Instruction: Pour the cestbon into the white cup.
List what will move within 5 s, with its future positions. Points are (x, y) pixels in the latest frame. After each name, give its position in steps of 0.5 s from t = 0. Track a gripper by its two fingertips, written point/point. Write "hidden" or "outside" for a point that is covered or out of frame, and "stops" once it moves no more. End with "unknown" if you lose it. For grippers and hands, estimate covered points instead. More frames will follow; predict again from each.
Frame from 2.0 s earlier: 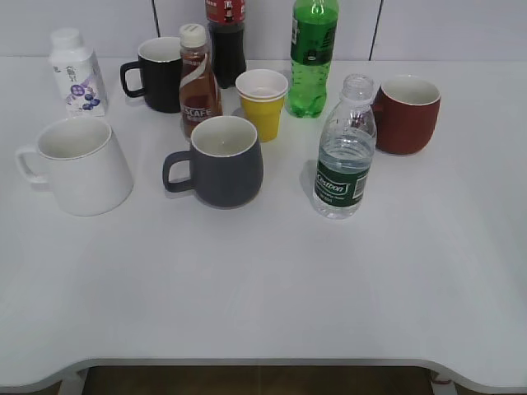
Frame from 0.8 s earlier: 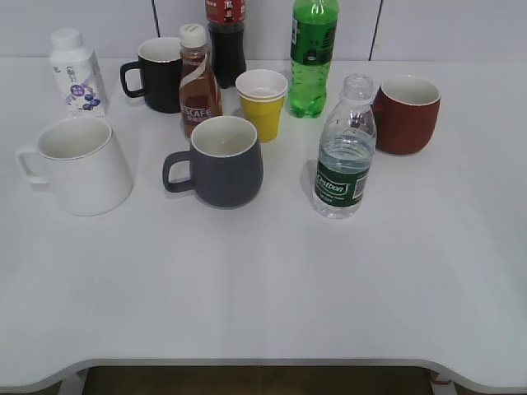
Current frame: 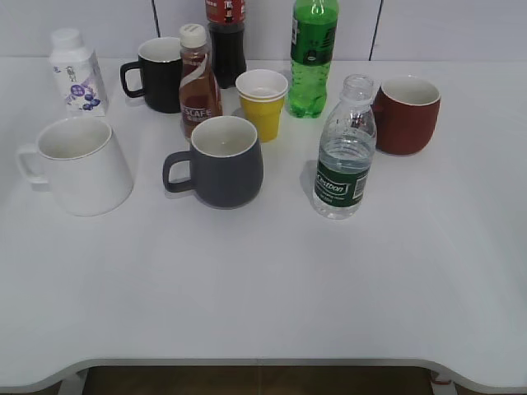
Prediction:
white mug: (81, 166) (81, 166) (81, 166) (81, 166) (80, 165) (75, 157) (67, 132) (64, 123) (64, 123) (71, 129) (96, 143)
Cestbon water bottle: (345, 152) (345, 152) (345, 152) (345, 152) (345, 152) (345, 152) (345, 152) (345, 152) (345, 152) (343, 151) (331, 96)
robot's left gripper: outside outside outside/(27, 161) (9, 171)/(34, 174) (28, 150)/(40, 152) (26, 133)/(28, 134) (18, 99)/(21, 100) (16, 93)/(19, 94) (17, 93)/(20, 94) (25, 95)/(28, 96) (37, 93)/(40, 94)
robot's right gripper: outside outside outside outside outside outside outside (511, 112)/outside (391, 197)/(441, 182) (324, 187)/(372, 177) (316, 158)/(349, 144)

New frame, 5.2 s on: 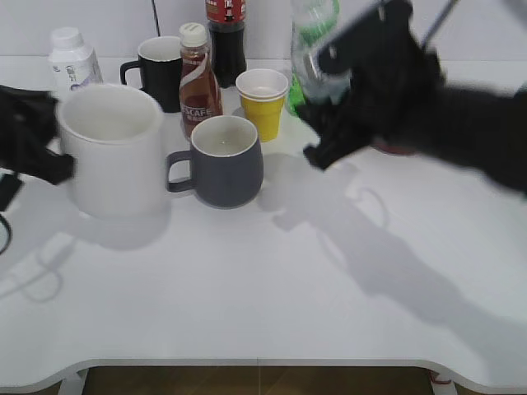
white mug: (110, 150) (189, 131) (207, 151) (204, 153) (203, 154) (195, 139) (185, 122) (174, 105) (127, 106) (109, 129) (109, 153)
Cestbon water bottle: (324, 62) (270, 44) (276, 43) (273, 26) (272, 23) (295, 27) (323, 32) (351, 39) (372, 76) (379, 91) (379, 91)
robot's left gripper: (69, 101)/(71, 102) (150, 82)/(153, 84) (168, 98)/(171, 100) (166, 99)/(169, 101) (166, 100)/(168, 102) (166, 100)/(168, 102) (166, 98)/(169, 100) (127, 48)/(130, 50) (42, 54)/(45, 55) (62, 111)/(65, 111) (66, 139)/(70, 139)
robot's right gripper: (306, 109)/(338, 81) (287, 76)/(300, 25) (295, 48)/outside (292, 24)/outside (294, 18)/outside (293, 17)/outside (279, 70)/(296, 24) (317, 54)/(353, 35) (344, 102)/(377, 90) (342, 121)/(374, 111) (342, 120)/(374, 111)

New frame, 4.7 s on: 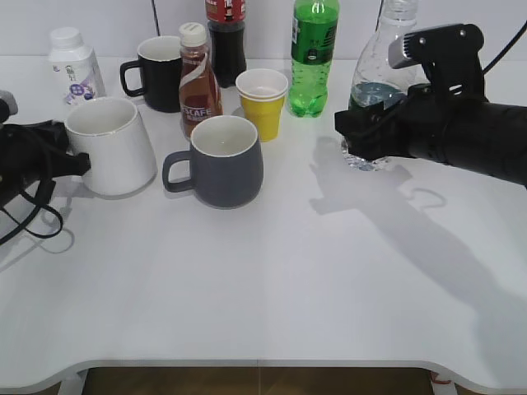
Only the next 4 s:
white mug: (110, 146) (109, 159) stops
Cestbon water bottle: (379, 91) (379, 91) (375, 120) (373, 131) (371, 142) (370, 146) stops
robot's left gripper: (68, 125)/(70, 125) (59, 148)/(72, 149) (43, 172)/(63, 174) (17, 135)/(38, 138) outside outside stops
robot's right gripper: (342, 120)/(374, 111) (342, 120)/(374, 111) (337, 147)/(368, 139) (337, 138)/(382, 124) (419, 99)/(480, 72) outside outside stops

